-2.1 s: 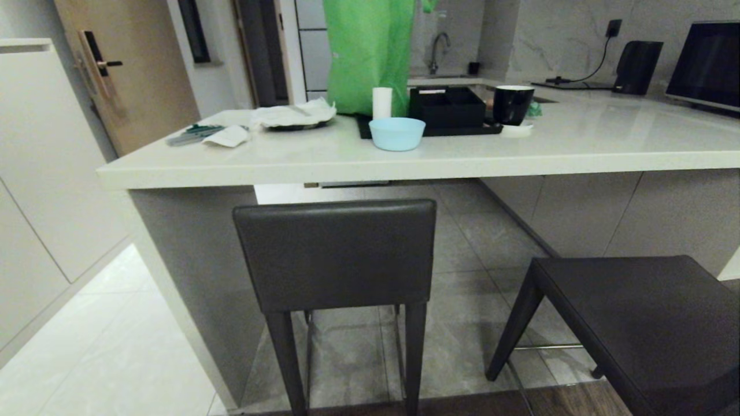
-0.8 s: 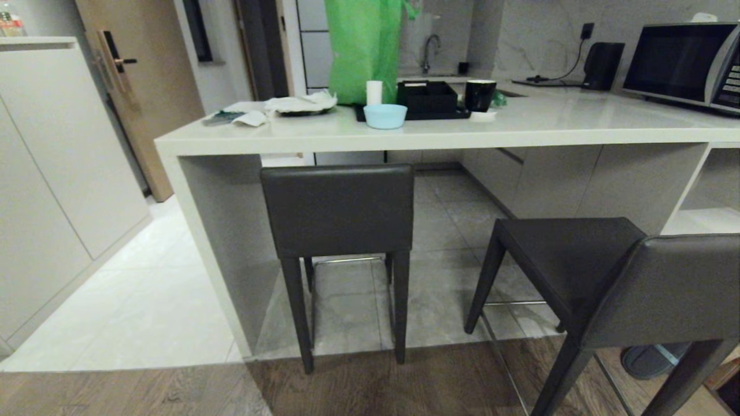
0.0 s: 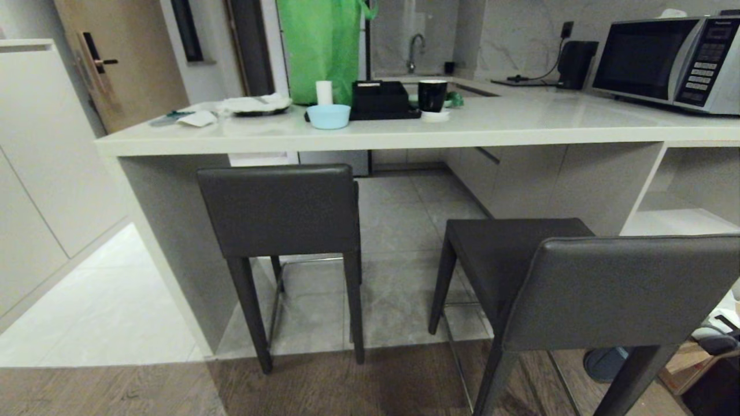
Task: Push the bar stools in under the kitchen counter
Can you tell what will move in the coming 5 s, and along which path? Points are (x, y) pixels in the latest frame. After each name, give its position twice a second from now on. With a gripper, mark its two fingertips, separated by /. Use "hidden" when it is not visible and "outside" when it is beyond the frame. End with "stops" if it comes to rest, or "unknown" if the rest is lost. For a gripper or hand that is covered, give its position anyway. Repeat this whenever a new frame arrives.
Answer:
dark gray leather bar stool: (578, 306) (543, 306) (500, 307) (450, 307) (399, 307) (363, 307) stops
robot's left gripper: outside outside outside outside outside outside (20, 409)/(23, 409) (139, 280)/(141, 280) (222, 264)/(224, 265) (239, 277)/(241, 278) (251, 273)/(253, 273)
robot's right gripper: outside outside outside outside outside outside outside (619, 267)/(620, 266) (518, 265)/(519, 265) (476, 261)/(477, 261) (464, 252)/(465, 252)

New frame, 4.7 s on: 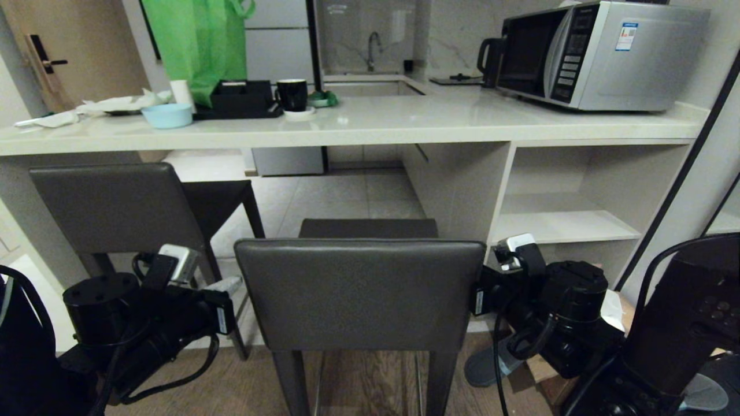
robot's left gripper: (241, 274)/(243, 274) (254, 273)/(256, 274) (252, 272)/(254, 272) (255, 274)/(256, 275) (257, 274)/(258, 274) (257, 274)/(258, 274) (253, 276)/(254, 276) (228, 272)/(230, 272) (194, 272)/(196, 272) (125, 254)/(128, 254) outside
robot's right gripper: (471, 258)/(472, 257) (462, 251)/(463, 251) (458, 253)/(459, 253) (454, 255)/(455, 255) (454, 256)/(455, 256) (455, 256)/(456, 256) (456, 258)/(456, 258) (482, 250)/(483, 250) (521, 247)/(522, 246) (602, 218)/(603, 217) outside

